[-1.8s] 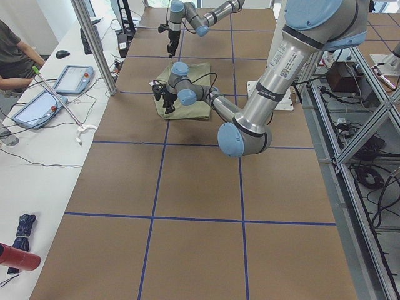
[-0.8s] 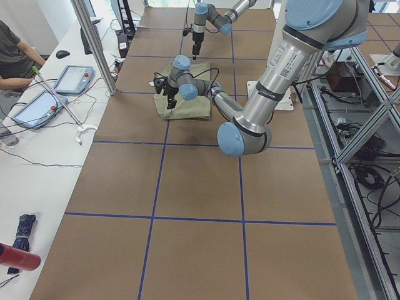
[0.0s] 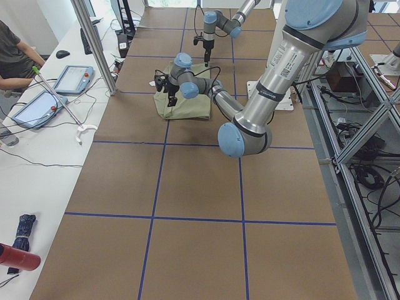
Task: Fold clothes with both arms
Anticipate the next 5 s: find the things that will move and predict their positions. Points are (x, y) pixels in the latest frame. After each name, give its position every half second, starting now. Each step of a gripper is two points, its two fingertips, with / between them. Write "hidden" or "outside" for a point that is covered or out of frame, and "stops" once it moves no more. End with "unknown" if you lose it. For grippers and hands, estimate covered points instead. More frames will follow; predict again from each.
olive green shirt: (184, 91) (184, 91) (187, 89) (193, 86) (200, 83) (218, 77) stops
robot's left gripper: (169, 106)/(165, 94) (169, 107)/(165, 94) (169, 108)/(166, 95) (169, 107)/(166, 95) (168, 107)/(165, 94) (166, 107)/(163, 94) (173, 106)/(170, 93) (205, 104)/(201, 91) (221, 105)/(215, 94) (215, 109)/(209, 99) (215, 110)/(209, 100)
robot's right gripper: (207, 67)/(209, 62) (208, 68)/(209, 64) (208, 67)/(209, 66) (211, 65)/(211, 64) (233, 60)/(233, 60) (257, 60)/(257, 60) (254, 60)/(253, 56) (228, 52)/(230, 49) (219, 48)/(222, 46) stops

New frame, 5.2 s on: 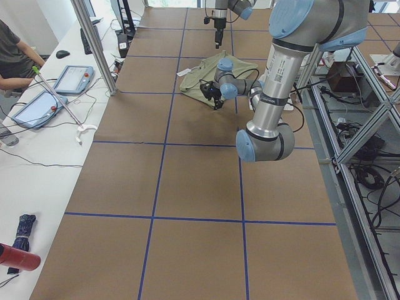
olive green shirt: (218, 77) (218, 77) (217, 77) (213, 81) (205, 88) (198, 91) (191, 92) (185, 93) stops
robot's left gripper: (215, 110)/(210, 101) (215, 108)/(211, 100) (213, 106)/(212, 105) (200, 106)/(200, 106) (175, 108)/(174, 108) (156, 105)/(155, 104) (142, 101)/(142, 101) (139, 99)/(139, 97) (134, 105)/(136, 95) (144, 110)/(147, 99) (157, 104)/(160, 92)
robot's right gripper: (218, 49)/(220, 47) (218, 49)/(220, 47) (218, 49)/(220, 47) (217, 49)/(220, 47) (217, 49)/(219, 47) (215, 50)/(218, 47) (215, 50)/(218, 47) (214, 51)/(217, 48) (212, 52)/(215, 48) (207, 57)/(208, 52) (209, 71)/(207, 63)

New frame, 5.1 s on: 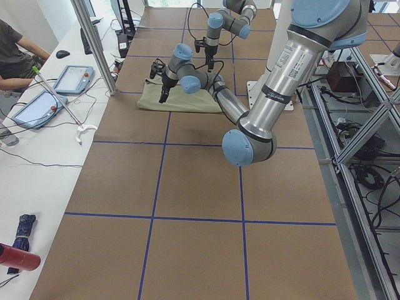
robot's left gripper: (161, 102)/(164, 90) (171, 100)/(174, 88) (173, 100)/(175, 88) (175, 101)/(177, 88) (175, 101)/(177, 88) (175, 101)/(177, 89) stops
robot's right gripper: (210, 73)/(208, 65) (217, 79)/(212, 70) (218, 85)/(213, 75) (218, 85)/(214, 75) (219, 85)/(214, 75) (219, 84)/(214, 74) (218, 83)/(214, 74) (218, 85)/(214, 76) (217, 84)/(214, 79) stops

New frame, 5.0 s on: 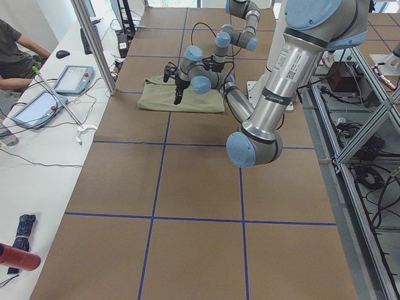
robot's right gripper: (216, 84)/(215, 82) (217, 84)/(215, 82) (216, 83)/(216, 82) (217, 79)/(216, 78) (217, 75)/(217, 75) (216, 75)/(214, 71) (211, 76)/(207, 67) (207, 80)/(203, 71) (204, 81)/(201, 71) (202, 81)/(198, 71) (196, 79)/(192, 70)

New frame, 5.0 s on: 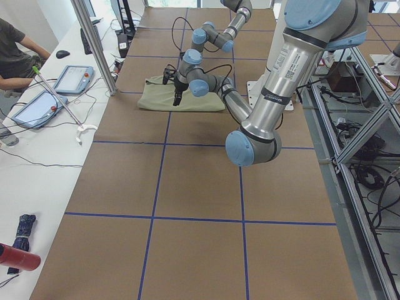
robot's left gripper: (175, 105)/(176, 93) (175, 105)/(176, 93) (175, 104)/(176, 92) (174, 102)/(176, 90) (172, 97)/(174, 85) (172, 96)/(174, 83) (172, 95)/(174, 83) (172, 95)/(174, 83) (171, 95)/(174, 82) (172, 95)/(175, 82) (176, 92)/(179, 79)
robot's right gripper: (196, 80)/(193, 70) (196, 76)/(192, 67) (192, 71)/(189, 63) (180, 78)/(178, 69) (170, 81)/(168, 72) (169, 82)/(167, 73) (167, 83)/(165, 74) (165, 81)/(163, 72) (164, 79)/(162, 70) (163, 74)/(160, 65) (162, 69)/(159, 60)

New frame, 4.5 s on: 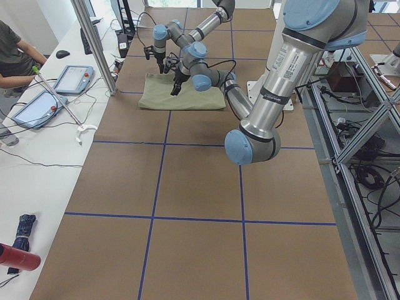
robot's left gripper: (172, 94)/(175, 82) (178, 92)/(180, 78) (201, 91)/(198, 78) (217, 104)/(212, 92) (227, 112)/(220, 101) (231, 111)/(225, 101) (228, 111)/(222, 101) (226, 111)/(220, 102) (225, 110)/(221, 104) (223, 107)/(222, 105) (223, 105)/(223, 104)
robot's right gripper: (162, 74)/(160, 65) (163, 68)/(160, 60) (181, 55)/(178, 48) (192, 49)/(190, 43) (196, 49)/(193, 43) (196, 49)/(194, 44) stops

